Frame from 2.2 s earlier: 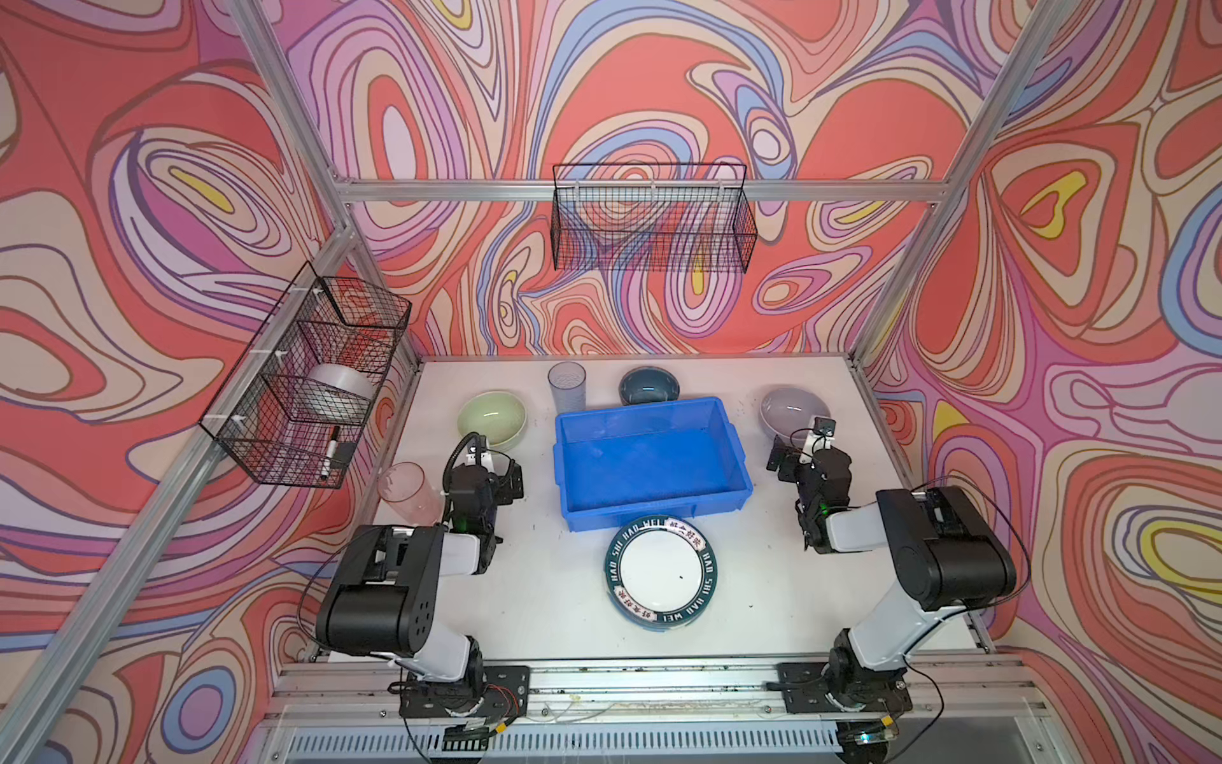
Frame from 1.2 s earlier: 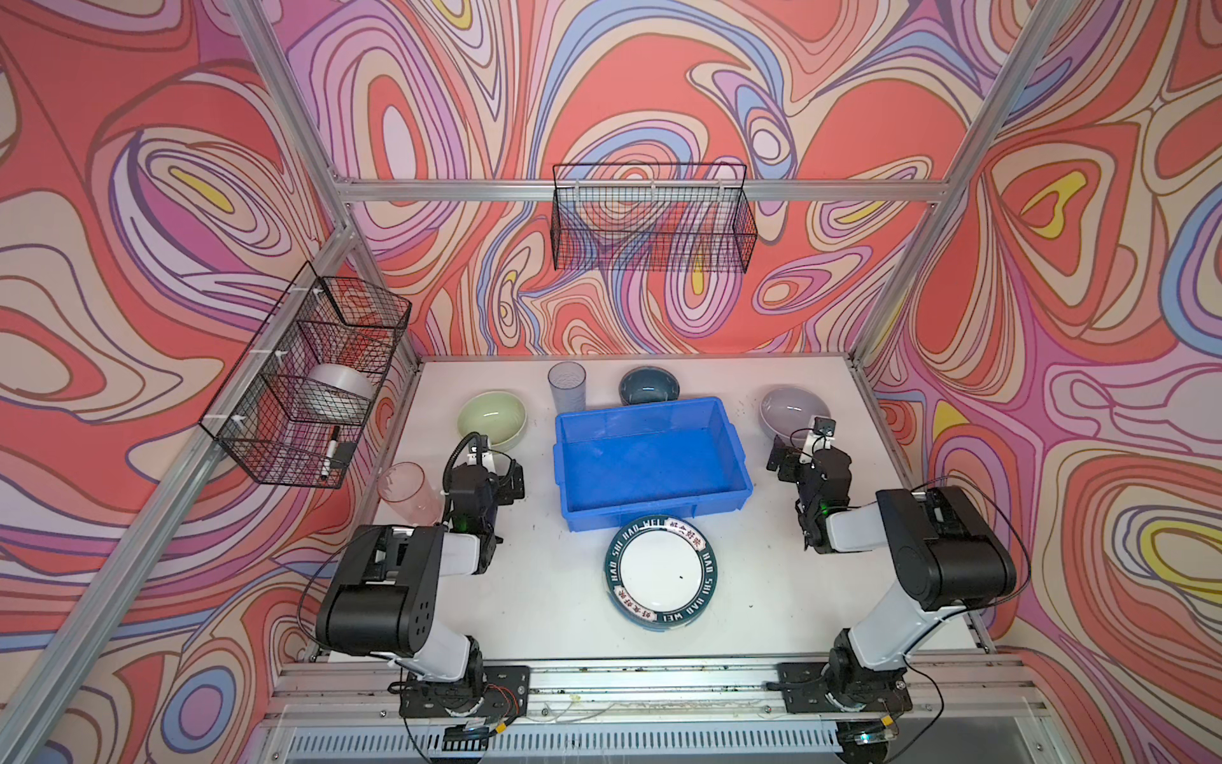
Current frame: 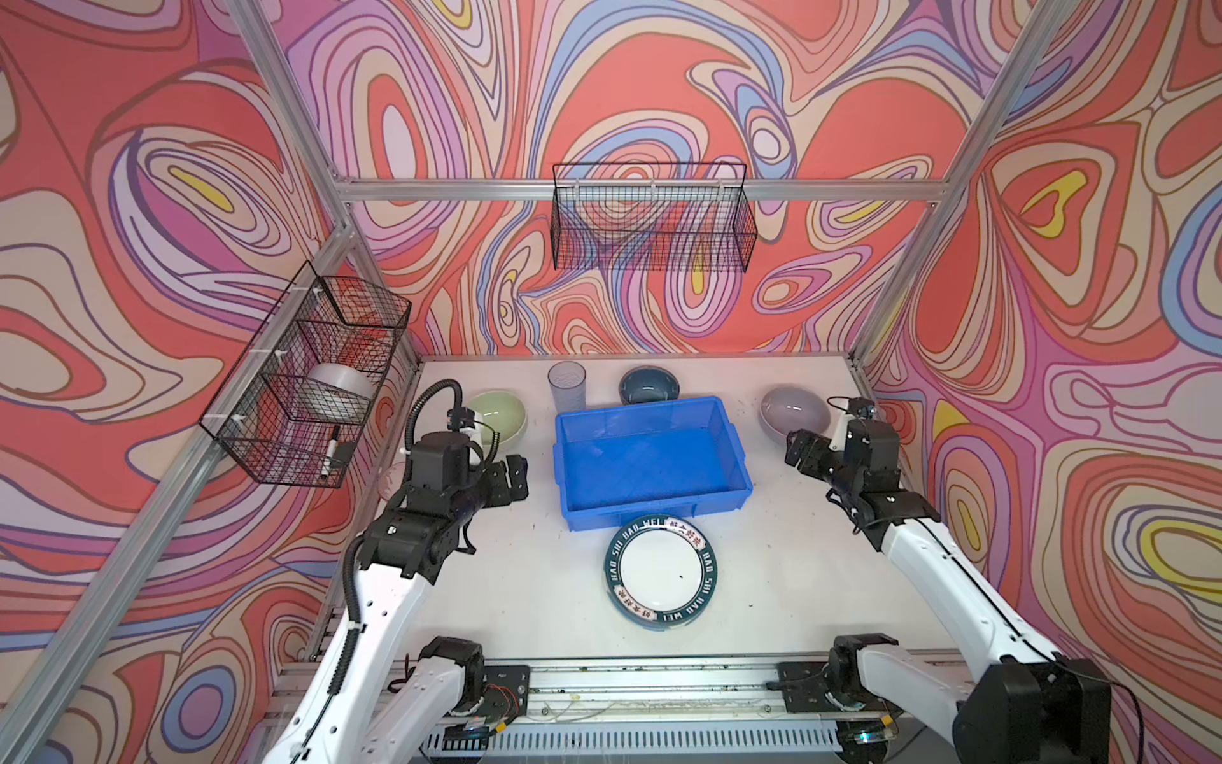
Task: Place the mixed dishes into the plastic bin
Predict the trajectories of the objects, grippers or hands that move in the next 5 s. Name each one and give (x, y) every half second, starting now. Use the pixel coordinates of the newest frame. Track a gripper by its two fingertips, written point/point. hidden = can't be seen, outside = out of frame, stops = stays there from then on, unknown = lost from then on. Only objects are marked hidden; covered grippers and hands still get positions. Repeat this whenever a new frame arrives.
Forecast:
robot's left gripper: (479, 470)/(525, 464) (536, 543)/(568, 542) (576, 558)/(598, 560) (599, 559)/(612, 560) stops
robot's right gripper: (790, 437)/(829, 451) (751, 490)/(777, 499) (735, 533)/(750, 538) (718, 546)/(730, 549) (712, 554)/(721, 556) (709, 558)/(716, 560) (710, 561)/(715, 562) (711, 561)/(715, 562) (709, 561)/(713, 563) stops

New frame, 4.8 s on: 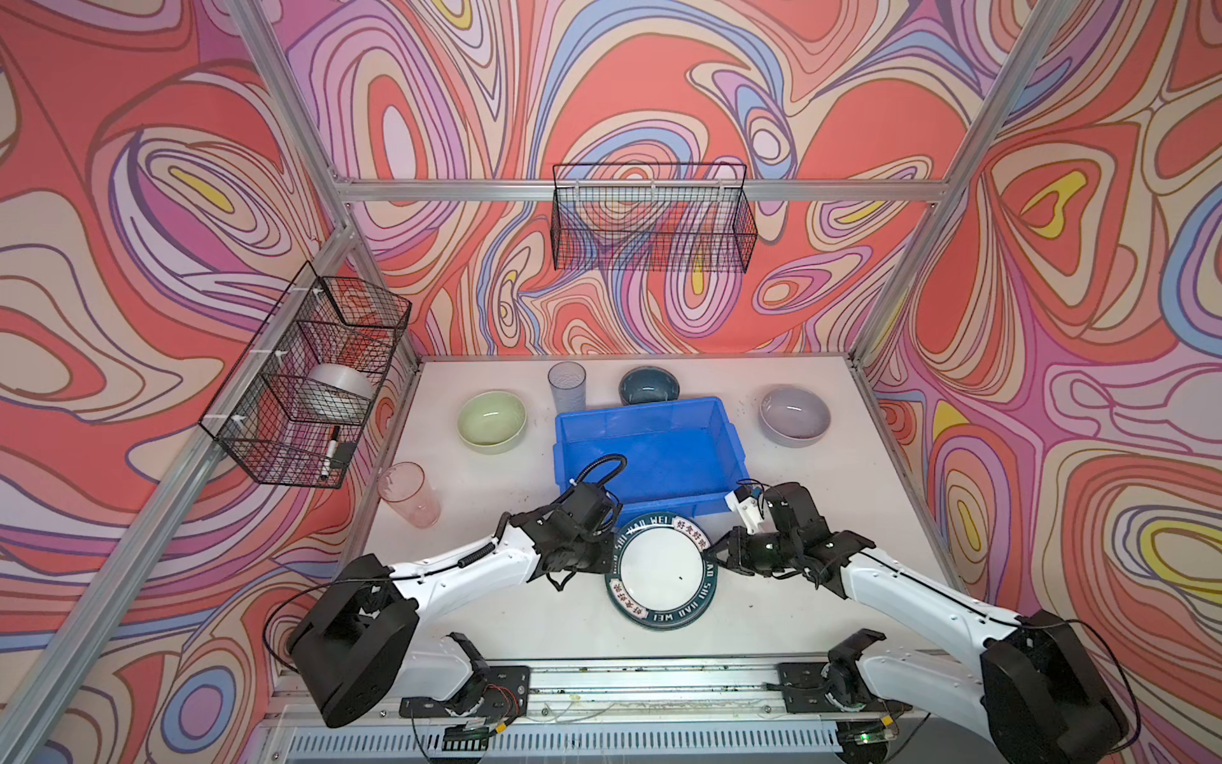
white plate with dark green lettered rim: (661, 567) (661, 567) (661, 563) (653, 525) (641, 474) (638, 460) (632, 462) (622, 468) stops
robot's left gripper: (608, 558)/(613, 558) (605, 555)/(619, 557) (587, 547)/(609, 548) (557, 532)/(581, 528) (554, 518)/(575, 515) (558, 510)/(571, 508) (562, 507)/(569, 506) (564, 504)/(571, 503) (564, 506)/(573, 504) (561, 508)/(576, 505) (554, 507)/(578, 503)
robot's right gripper: (702, 556)/(705, 557) (704, 554)/(706, 554) (705, 547)/(707, 547) (699, 508)/(701, 508) (684, 454)/(686, 454) (678, 445)/(680, 445) (668, 452)/(670, 452) (655, 457)/(656, 457) (649, 459)/(656, 460) (647, 462)/(664, 464) (651, 463)/(672, 464)

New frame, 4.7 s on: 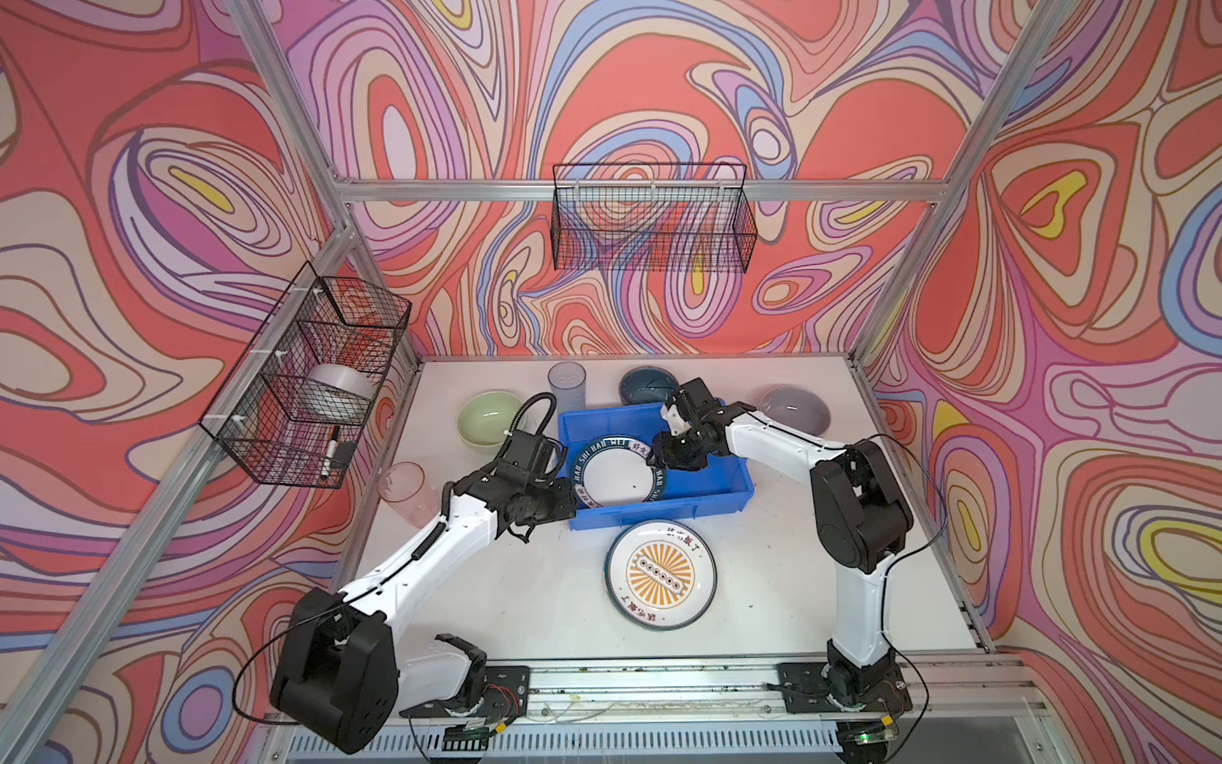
robot's left gripper: (556, 507)/(578, 502) (553, 513)/(579, 509) (581, 543)/(602, 544) (595, 560)/(609, 561) (602, 568)/(611, 569) (608, 576)/(613, 576) stops
robot's right gripper: (647, 463)/(667, 465) (658, 449)/(682, 449) (694, 498)/(716, 498) (710, 554)/(725, 555) (708, 565)/(719, 566) stops

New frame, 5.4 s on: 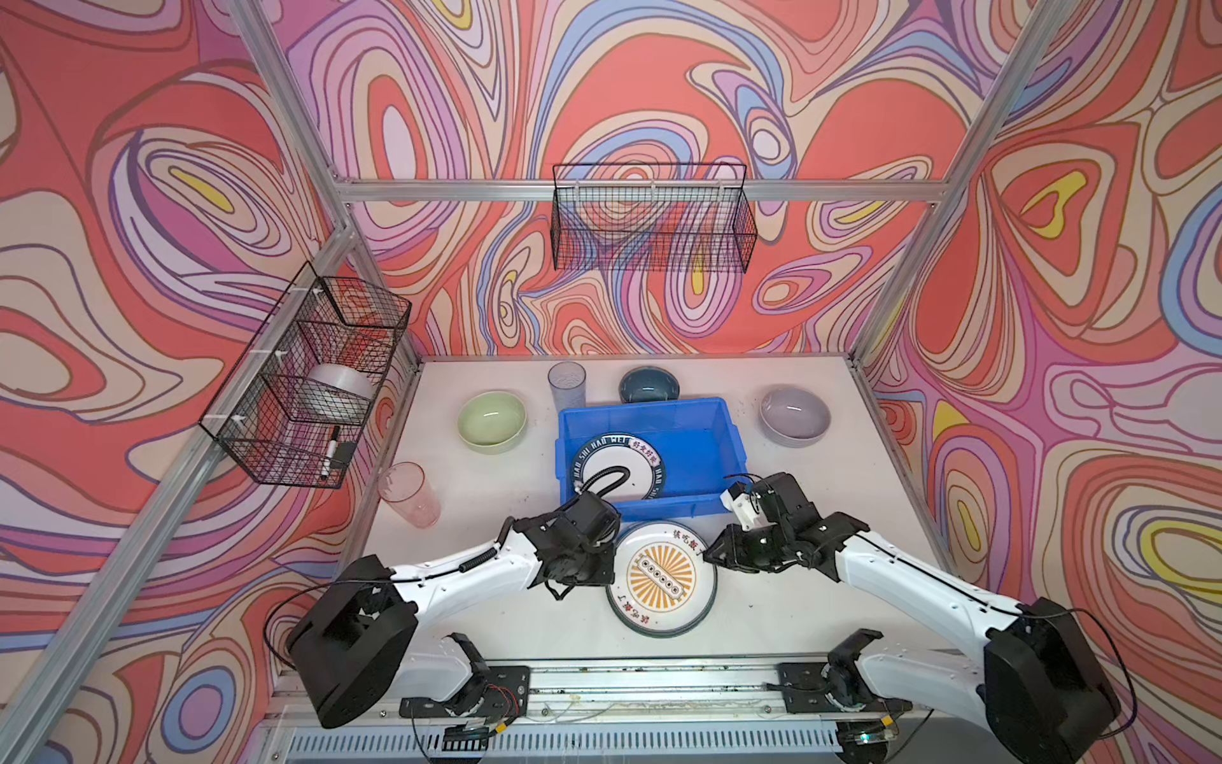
white plate with orange sunburst: (661, 577) (661, 575) (663, 574) (665, 572) (664, 549) (659, 494) (656, 461) (650, 456) (643, 461) (634, 466) (626, 469)
robot's left gripper: (607, 574)/(611, 574) (606, 576)/(609, 576) (606, 571)/(614, 571) (591, 561)/(608, 561) (555, 545)/(579, 542) (540, 524)/(566, 520) (552, 501)/(570, 498) (556, 505)/(569, 503) stops
robot's right gripper: (702, 558)/(710, 560) (690, 553)/(695, 554) (699, 557)/(701, 558) (701, 551)/(702, 552) (702, 541)/(703, 542) (699, 482)/(701, 482) (693, 444)/(695, 444) (684, 441)/(685, 441) (678, 452)/(680, 452) (665, 456)/(667, 456) (659, 466)/(665, 467)

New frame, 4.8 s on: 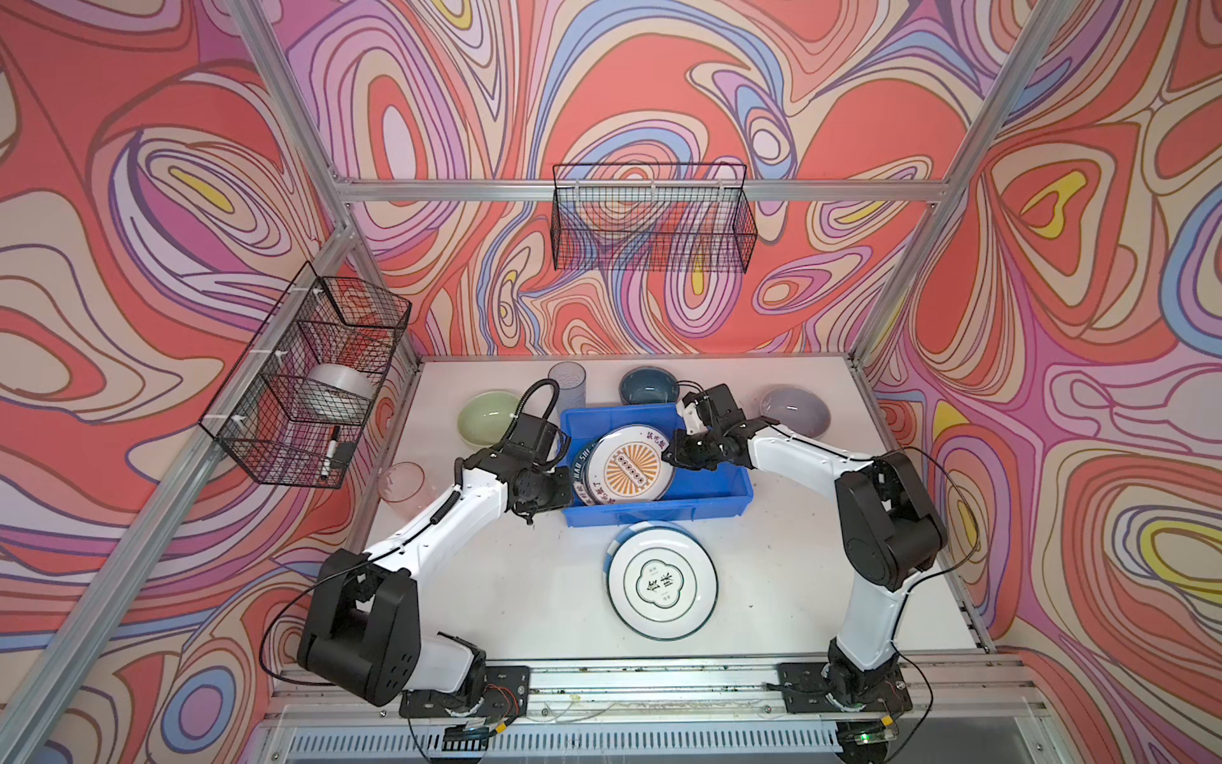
robot's left gripper: (561, 499)/(570, 497) (562, 499)/(570, 497) (562, 498)/(570, 497) (562, 498)/(570, 497) (561, 495)/(574, 493) (553, 490)/(575, 487) (564, 519)/(591, 520) (585, 564)/(604, 566) (606, 566)/(617, 567) stops
robot's right gripper: (661, 457)/(665, 458) (654, 467)/(664, 469) (646, 466)/(664, 467) (641, 472)/(663, 471) (640, 472)/(664, 471) (653, 455)/(679, 453) (684, 491)/(707, 489) (705, 558)/(726, 559) (704, 572)/(721, 575) (702, 577)/(716, 580) (705, 578)/(712, 580)

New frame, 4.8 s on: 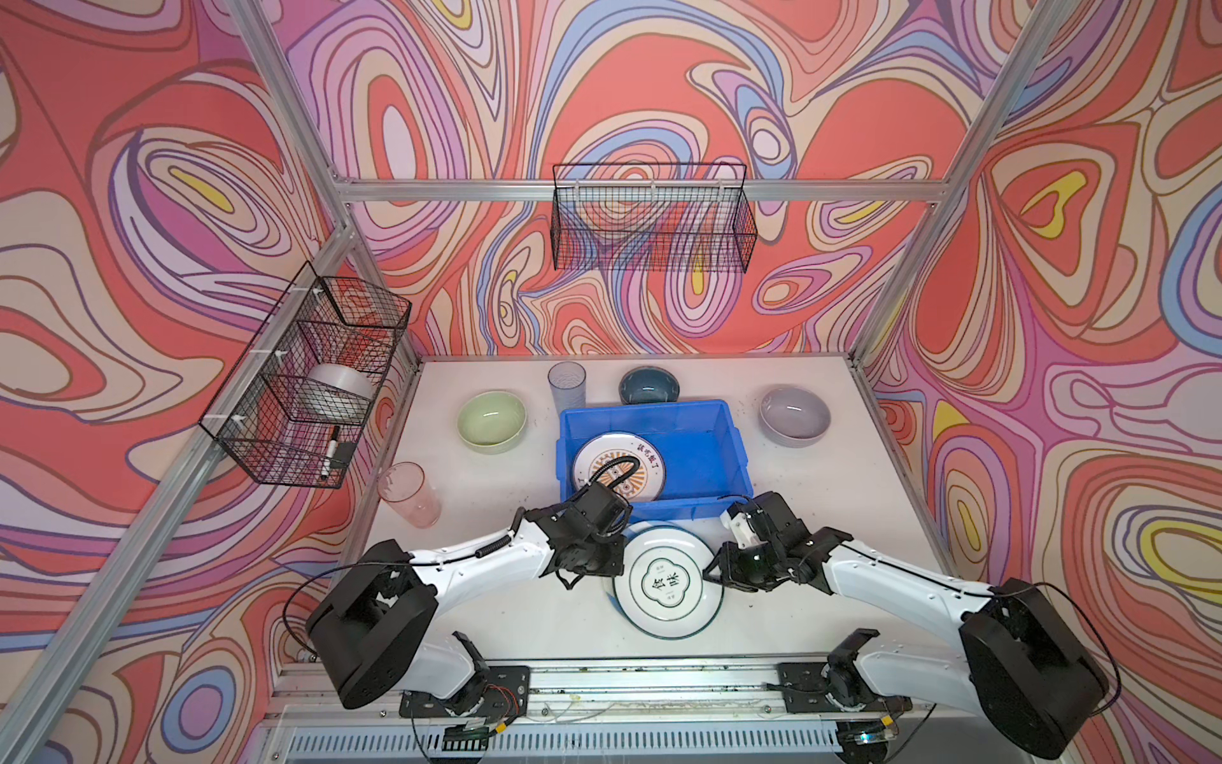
white plate with thin dark rim and emblem: (666, 583) (666, 578) (670, 575) (677, 572) (682, 563) (666, 522) (667, 446) (666, 438) (663, 449) (649, 458) (630, 462)
robot's left gripper: (616, 564)/(622, 565) (617, 562)/(624, 562) (617, 565)/(630, 567) (597, 546)/(624, 550) (544, 526)/(582, 527) (531, 518)/(569, 517) (540, 506)/(566, 504) (552, 501)/(571, 499) stops
robot's right gripper: (703, 576)/(712, 579) (708, 578)/(714, 579) (710, 564)/(712, 564) (720, 562)/(722, 562) (723, 546)/(725, 547) (711, 511)/(713, 511) (710, 434)/(712, 435) (705, 429)/(707, 430) (699, 441)/(701, 442) (685, 452)/(687, 452) (663, 456)/(665, 457)

